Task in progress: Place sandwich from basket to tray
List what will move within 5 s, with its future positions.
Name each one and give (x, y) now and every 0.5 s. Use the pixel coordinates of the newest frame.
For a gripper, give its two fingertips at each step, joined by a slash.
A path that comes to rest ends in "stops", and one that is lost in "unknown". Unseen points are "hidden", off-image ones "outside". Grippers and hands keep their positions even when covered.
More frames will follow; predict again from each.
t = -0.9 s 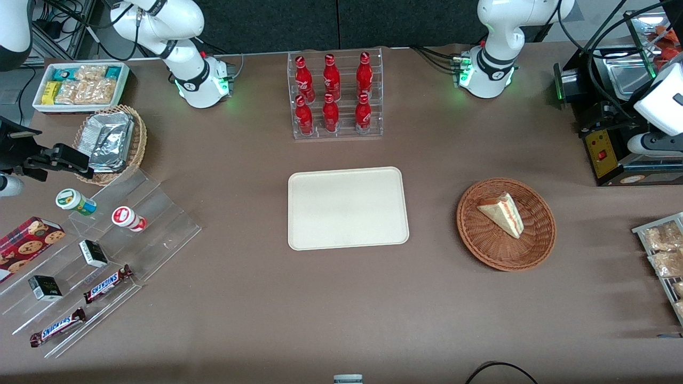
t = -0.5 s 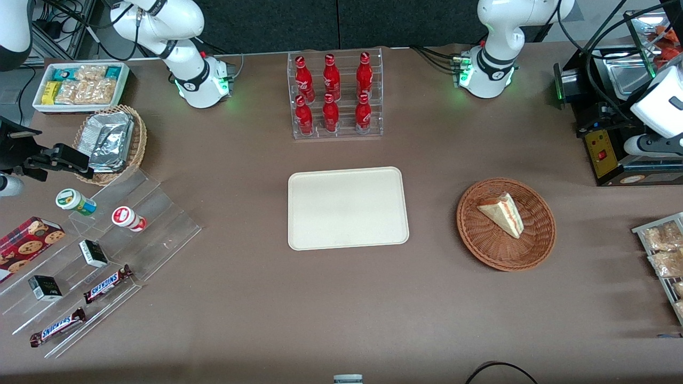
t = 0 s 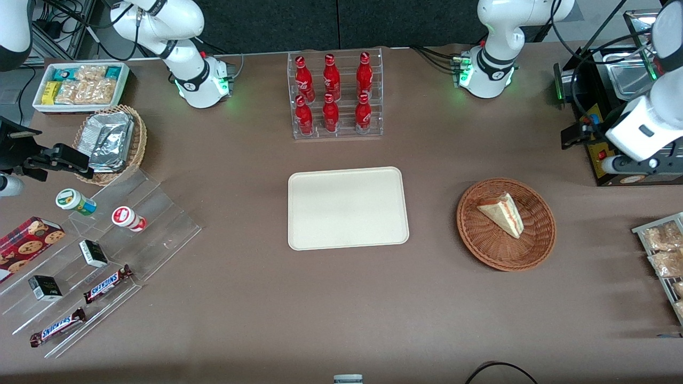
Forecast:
wrapped triangular sandwich: (503, 214) (503, 214) (503, 214) (503, 214) (503, 214) (503, 214) (503, 214) (507, 212) (511, 210) (476, 204) (431, 197)
gripper: (565, 145)/(608, 145) (547, 167)/(585, 161) (513, 191)/(542, 177) (503, 202)/(526, 186) (493, 205)/(515, 189) (491, 208)/(512, 192) (490, 210)/(508, 196) (495, 207)/(501, 202) (503, 201)/(506, 199) (493, 173)/(498, 171) (430, 158)/(435, 157)

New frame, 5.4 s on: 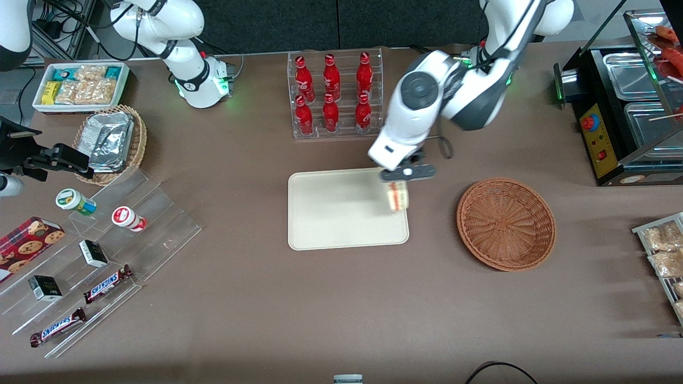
wrapped triangular sandwich: (396, 192) (361, 192) (351, 199) (346, 203) stops
gripper: (390, 169)/(395, 168) (357, 171)/(362, 171) (343, 181)/(348, 181) (344, 186)/(348, 186) (340, 188)/(352, 188) (345, 181)/(375, 179) (396, 170)/(432, 163) (443, 155)/(482, 147) (505, 139)/(547, 136) (563, 124)/(606, 126) (578, 117)/(623, 120)

